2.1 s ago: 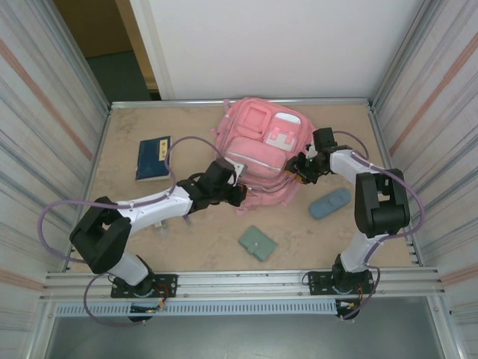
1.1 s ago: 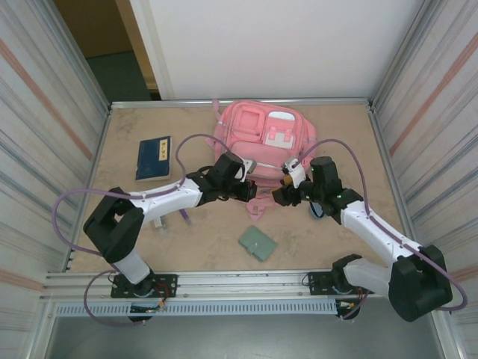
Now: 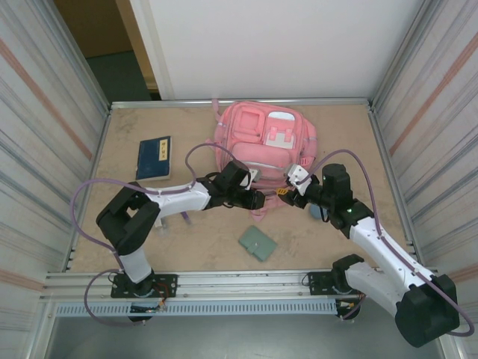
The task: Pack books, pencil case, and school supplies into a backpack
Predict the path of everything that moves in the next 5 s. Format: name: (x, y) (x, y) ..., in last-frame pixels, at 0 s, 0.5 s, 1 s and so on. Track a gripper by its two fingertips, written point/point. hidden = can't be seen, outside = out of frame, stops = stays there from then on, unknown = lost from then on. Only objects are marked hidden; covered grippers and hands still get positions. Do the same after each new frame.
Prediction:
robot's left gripper: (260, 199)/(265, 200) (266, 201)/(266, 201) (260, 192)/(260, 192) (265, 197)/(265, 197) (265, 198)/(265, 198) (239, 193)/(239, 193) (265, 191)/(265, 191) (266, 197)/(266, 197) (218, 169)/(218, 169) (202, 163)/(210, 162) (208, 177)/(220, 175)
robot's right gripper: (278, 186)/(286, 174) (279, 185)/(287, 174) (299, 167)/(317, 172) (277, 182)/(289, 206) (272, 195)/(274, 199) (288, 189)/(288, 190) (278, 185)/(285, 206) (278, 191)/(279, 193) (271, 184)/(271, 185) (252, 186)/(257, 197) (267, 176)/(278, 193)

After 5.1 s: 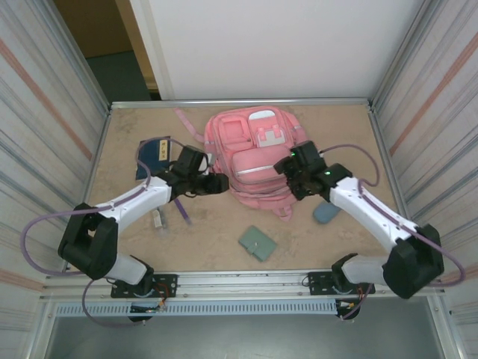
pink backpack: (258, 156) (258, 156) (258, 156) (255, 152) (251, 147) (253, 147) (256, 146) (258, 146) (259, 150) stops
robot's left gripper: (216, 184)/(228, 183) (232, 193)/(245, 191) (228, 193)/(243, 190) (226, 186)/(237, 182) (227, 169)/(229, 168) (234, 141)/(236, 140) (236, 139)/(237, 138) (226, 138)/(227, 137) (224, 134)/(226, 133) (184, 160)/(196, 153) (163, 158)/(176, 153)
robot's right gripper: (279, 168)/(292, 185) (300, 172)/(321, 187) (294, 187)/(313, 198) (285, 170)/(296, 179) (284, 159)/(284, 160) (288, 140)/(300, 153) (284, 157)/(289, 166) (289, 136)/(289, 136) (290, 133)/(290, 133) (283, 163)/(291, 170) (277, 163)/(291, 169)

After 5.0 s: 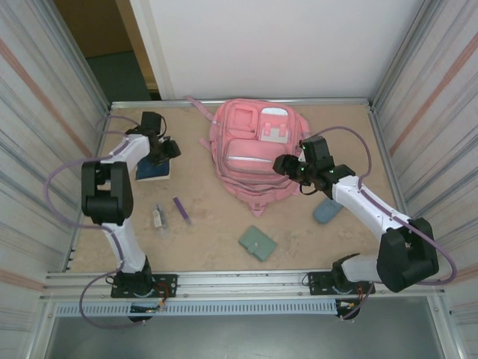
dark blue book: (154, 159) (176, 167) (190, 179) (186, 179) (182, 179) (184, 178) (182, 178) (183, 179) (190, 181) (221, 167) (289, 131)
robot's left gripper: (163, 158)/(176, 152) (189, 169)/(200, 164) (188, 173)/(199, 166) (166, 181)/(178, 173) (163, 183)/(177, 174) (169, 182)/(180, 172) (178, 179)/(179, 177) (181, 175)/(183, 174) (204, 183)/(205, 182) (202, 186)/(210, 176) (211, 167)/(220, 158)
robot's right gripper: (277, 163)/(291, 169) (269, 164)/(282, 170) (227, 170)/(239, 173) (201, 179)/(211, 181) (199, 176)/(201, 176) (199, 173)/(201, 173) (196, 174)/(199, 175) (202, 175)/(210, 170) (208, 213)/(214, 192) (224, 188)/(225, 186) (305, 134)/(308, 134)

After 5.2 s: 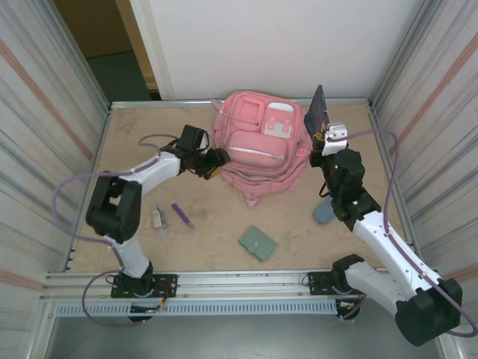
pink backpack: (264, 144) (264, 144) (267, 143) (262, 147) (260, 154) (259, 160) (258, 160) (256, 162) stops
dark blue book: (317, 116) (308, 132) (300, 140) (240, 203) (246, 181) (251, 163) hidden hidden hidden hidden hidden
robot's left gripper: (220, 168)/(230, 160) (224, 147)/(234, 141) (235, 152)/(235, 152) (234, 136)/(234, 136) (231, 135)/(232, 134) (234, 135)/(234, 135) (235, 138)/(235, 138) (230, 141)/(230, 141) (227, 142)/(228, 141) (227, 151)/(228, 150) (209, 172)/(217, 164)
robot's right gripper: (322, 132)/(324, 132) (315, 145)/(318, 144) (308, 151)/(311, 151) (261, 203)/(261, 200) (267, 183)/(268, 180) (255, 171)/(255, 169) (262, 151)/(262, 149) (257, 163)/(258, 153) (257, 178)/(256, 165) (233, 216)/(231, 202) (259, 181)/(279, 157)

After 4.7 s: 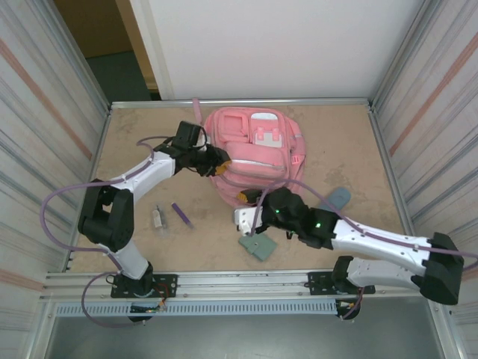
pink backpack: (254, 159) (254, 160) (253, 160) (250, 161) (240, 165) (233, 162) (233, 162) (231, 160) (226, 155) stops
robot's left gripper: (227, 165)/(231, 160) (192, 163)/(201, 156) (199, 163)/(207, 157) (209, 162)/(209, 162) (219, 193)/(219, 193) (203, 193)/(213, 187) (198, 201)/(209, 194) (203, 192)/(203, 192) (210, 183)/(210, 183) (212, 179)/(212, 179) (216, 181)/(216, 181)
robot's right gripper: (238, 210)/(238, 194) (273, 174)/(298, 156) (279, 178)/(304, 178) (274, 185)/(293, 188) (275, 165)/(291, 168) (268, 145)/(283, 147) (249, 181)/(265, 175) (233, 211)/(242, 204) (241, 183)/(249, 179) (231, 210)/(241, 198) (229, 202)/(238, 189)

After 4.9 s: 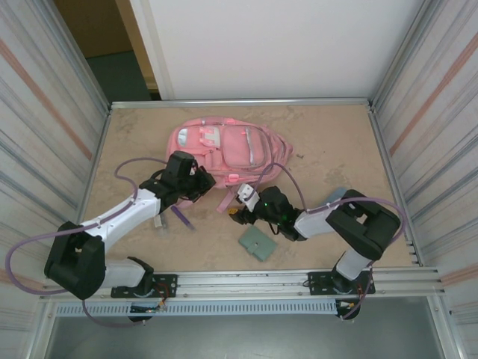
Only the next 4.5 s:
pink backpack: (226, 153) (227, 153) (227, 153) (223, 152) (217, 149) (217, 150) (217, 150) (216, 150) (220, 146) (242, 144)
robot's left gripper: (215, 180)/(215, 180) (216, 183)/(216, 183) (215, 182)/(215, 182) (207, 179)/(207, 179) (187, 170)/(187, 170) (182, 167)/(189, 159) (189, 192)/(197, 182) (198, 183)/(198, 183) (195, 167)/(195, 166) (185, 160)/(189, 153)
robot's right gripper: (230, 206)/(239, 192) (227, 192)/(231, 186) (233, 186)/(233, 186) (250, 183)/(250, 183) (258, 183)/(258, 183) (236, 190)/(236, 190) (224, 193)/(224, 193) (220, 198)/(221, 198) (245, 187)/(245, 187) (212, 187)/(212, 187)

